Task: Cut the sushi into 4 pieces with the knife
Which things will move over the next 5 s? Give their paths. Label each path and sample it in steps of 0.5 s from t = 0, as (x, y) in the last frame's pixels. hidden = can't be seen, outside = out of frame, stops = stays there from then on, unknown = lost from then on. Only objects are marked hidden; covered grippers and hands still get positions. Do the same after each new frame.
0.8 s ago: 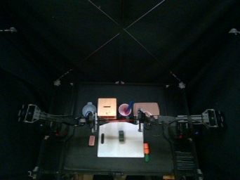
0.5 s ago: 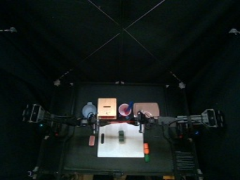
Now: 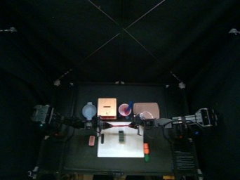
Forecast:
red knife: (122, 126) (123, 128) (124, 130) (124, 131) (124, 131) (124, 132) stops
robot's left gripper: (109, 125) (111, 129) (112, 132) stops
robot's right gripper: (131, 125) (131, 127) (132, 130) (131, 130) (131, 131) (131, 132) stops

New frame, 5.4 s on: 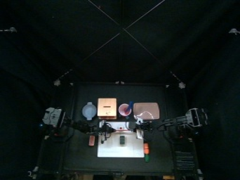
red knife: (125, 130) (125, 135) (125, 137) (125, 138) (124, 137) (124, 135) (124, 135) (125, 138) (125, 140) stops
sushi roll piece: (122, 138) (122, 138) (122, 138) (122, 137) (122, 136) (122, 133) (122, 131) stops
sushi roll piece: (122, 140) (122, 140) (122, 140) (122, 140) (122, 140) (122, 140) (122, 140) (122, 140) (123, 138) (123, 135) (123, 135)
robot's left gripper: (113, 130) (112, 135) (112, 138) (113, 139) (113, 137) (113, 133) (113, 135) (112, 139) (112, 141) (112, 141) (113, 139)
robot's right gripper: (132, 131) (133, 136) (133, 138) (133, 139) (132, 137) (132, 134) (134, 136) (134, 140) stops

